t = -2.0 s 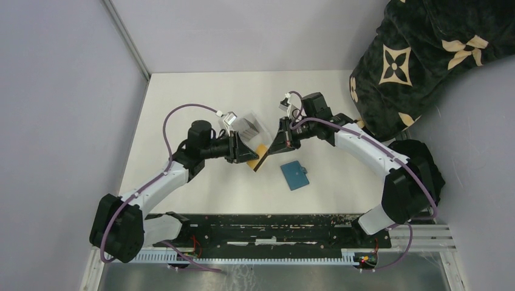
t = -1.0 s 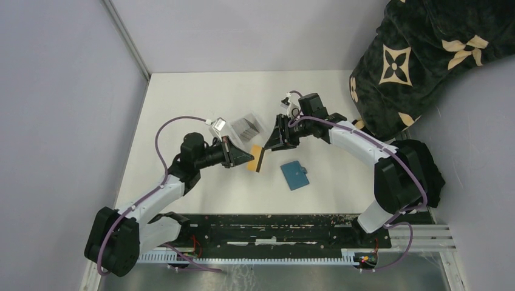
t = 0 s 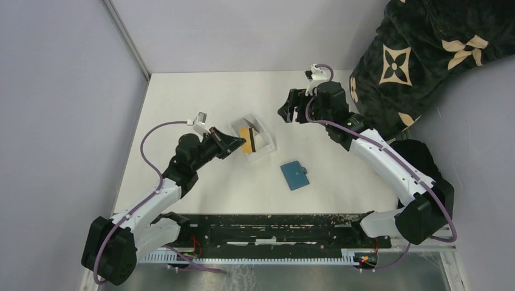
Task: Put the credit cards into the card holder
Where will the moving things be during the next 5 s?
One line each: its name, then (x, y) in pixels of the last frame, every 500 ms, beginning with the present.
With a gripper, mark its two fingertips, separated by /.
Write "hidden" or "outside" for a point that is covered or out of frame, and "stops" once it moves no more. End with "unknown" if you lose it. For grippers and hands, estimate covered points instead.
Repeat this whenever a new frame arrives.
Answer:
gold credit card with black stripe: (248, 140) (251, 137) (253, 135) (254, 132) (263, 138) (285, 157) (298, 173) (306, 174) stops
robot's left gripper: (245, 140)/(245, 140) (248, 135)/(248, 135) (251, 134)/(251, 134) (253, 132)/(253, 132) (249, 137)/(252, 131) (263, 161)/(268, 158) (275, 177)/(279, 176) (281, 179)/(284, 179) stops
robot's right gripper: (279, 111)/(295, 109) (264, 130)/(274, 132) (257, 128)/(265, 132) (256, 129)/(257, 130) (260, 134)/(260, 134) (284, 156)/(284, 156) (296, 170)/(296, 170) (307, 169)/(307, 169) stops

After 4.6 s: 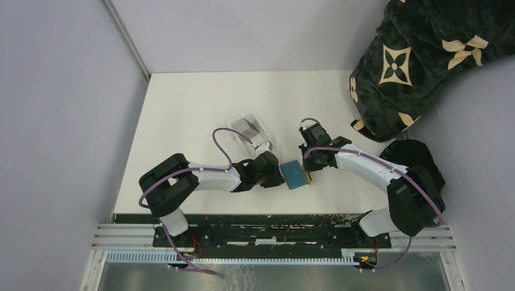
gold credit card with black stripe: (307, 174) (306, 173) (306, 172) (305, 172) (304, 171) (303, 170) (300, 169) (295, 168) (288, 167) (283, 169) (278, 173)
blue card holder: (294, 174) (293, 174) (293, 174) (293, 174) (292, 174) (292, 174) (291, 173) (289, 173) (290, 173) (289, 175) (282, 178)
robot's left gripper: (280, 181)/(284, 180) (280, 181)/(283, 180) (280, 181)/(283, 180) (280, 181)/(283, 181) (280, 181)/(283, 181) (280, 181)/(282, 181) (279, 182)/(281, 181) (277, 183)/(279, 183) (278, 183)/(280, 183) (279, 183)/(281, 182) (268, 188)/(271, 187)
robot's right gripper: (306, 169)/(306, 169) (305, 170)/(305, 170) (304, 171)/(304, 171) (303, 168)/(303, 168) (302, 170)/(302, 170) (301, 169)/(301, 169) (299, 168)/(299, 168) (292, 165)/(292, 165) (287, 164)/(287, 164) (282, 168)/(282, 168) (273, 173)/(273, 173)

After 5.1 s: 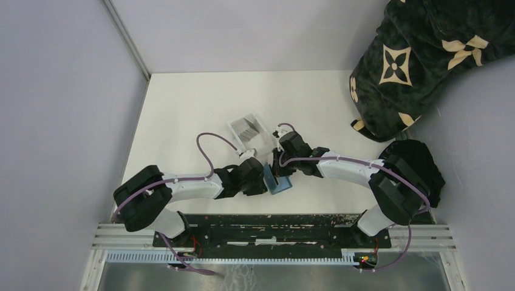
blue card holder: (278, 179) (274, 181) (272, 183) (270, 184) (269, 185) (268, 186) (266, 187) (273, 183) (279, 179) (286, 174) (290, 169)
robot's left gripper: (262, 189)/(266, 189) (246, 193)/(251, 193) (239, 186)/(244, 184) (231, 175)/(235, 172) (229, 176)/(232, 174) (238, 190)/(238, 190) (250, 190)/(250, 190) (257, 186)/(257, 186) (267, 176)/(267, 176) (280, 166)/(280, 166) (283, 166)/(283, 166)
robot's right gripper: (271, 174)/(271, 174) (266, 175)/(266, 175) (263, 178)/(263, 178) (259, 186)/(259, 186) (261, 189)/(261, 189) (260, 183)/(260, 183) (265, 186)/(265, 186) (263, 183)/(263, 183) (270, 182)/(270, 182) (279, 176)/(279, 176) (283, 170)/(283, 170)

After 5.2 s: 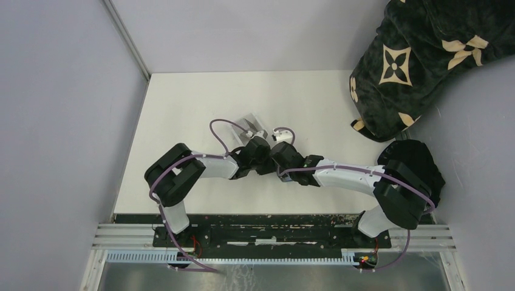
blue card holder: (288, 169) (282, 171) (278, 172) (276, 173) (276, 173) (275, 174) (273, 177) stops
robot's left gripper: (279, 170)/(279, 170) (268, 174)/(269, 174) (252, 175)/(253, 175) (252, 158)/(257, 156) (254, 158)/(260, 156) (258, 161)/(260, 160) (255, 169)/(255, 169) stops
robot's right gripper: (280, 167)/(280, 167) (272, 167)/(272, 167) (270, 168)/(270, 168) (268, 170)/(268, 170) (268, 172)/(268, 172) (267, 171)/(267, 171) (269, 171)/(269, 171) (273, 170)/(273, 170) (276, 168)/(276, 168) (273, 172)/(273, 172) (273, 174)/(273, 174)

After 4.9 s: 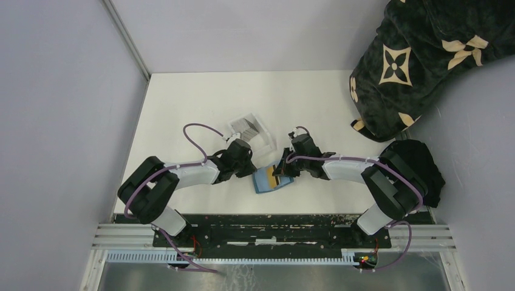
gold credit card with black stripe: (274, 176) (274, 176) (282, 171) (276, 168) (269, 164) (271, 172) stops
robot's right gripper: (273, 174)/(273, 174) (275, 172)/(275, 172) (281, 168)/(281, 168) (282, 156)/(282, 156) (268, 161)/(268, 161) (269, 171)/(269, 171) stops

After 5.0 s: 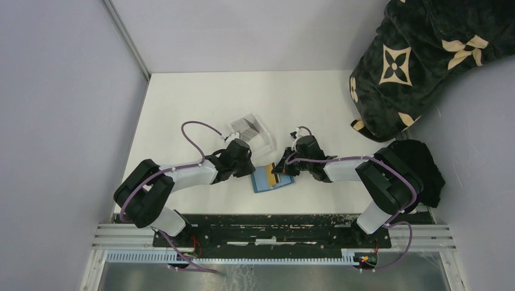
gold credit card with black stripe: (272, 174) (272, 174) (272, 174) (273, 175) (273, 176) (273, 177) (271, 178) (272, 178) (274, 178) (282, 180) (286, 180)
blue card holder: (273, 178) (272, 178) (272, 178) (272, 178) (273, 178) (273, 178) (274, 178) (275, 178) (278, 178) (286, 179) (289, 179)
robot's left gripper: (250, 170)/(254, 168) (246, 174)/(247, 174) (250, 179)/(250, 179) (250, 180)/(250, 180) (251, 180)/(251, 180) (251, 179)/(251, 179) (253, 179)/(253, 179) (254, 180)/(254, 180) stops
robot's right gripper: (273, 172)/(273, 172) (272, 171)/(272, 171) (272, 172)/(272, 172) (272, 172)/(272, 172) (273, 174)/(273, 174) (273, 174)/(273, 174) (271, 177)/(271, 177) (272, 174)/(272, 174) (267, 174)/(275, 175) (272, 175)/(284, 176) (275, 176)/(289, 176)

